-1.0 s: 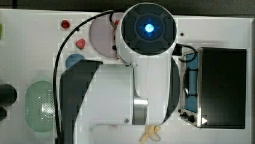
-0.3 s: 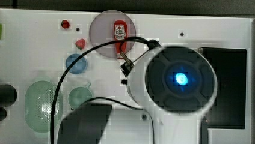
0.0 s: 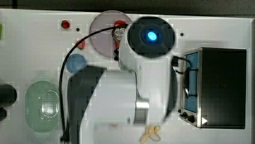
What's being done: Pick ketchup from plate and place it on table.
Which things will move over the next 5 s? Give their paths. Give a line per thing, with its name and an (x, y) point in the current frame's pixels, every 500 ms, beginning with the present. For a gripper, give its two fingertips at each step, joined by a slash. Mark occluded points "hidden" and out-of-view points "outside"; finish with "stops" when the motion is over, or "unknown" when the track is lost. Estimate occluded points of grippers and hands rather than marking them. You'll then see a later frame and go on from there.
gripper: (140, 80)/(123, 61) (130, 70)/(114, 57) (131, 55)/(113, 49) (130, 46)/(113, 42) (130, 44)/(114, 43) (128, 42)/(114, 40) (127, 37)/(116, 36) (128, 37)/(116, 36) (132, 36)/(117, 33) (149, 48)/(133, 43) (146, 77)/(132, 74)

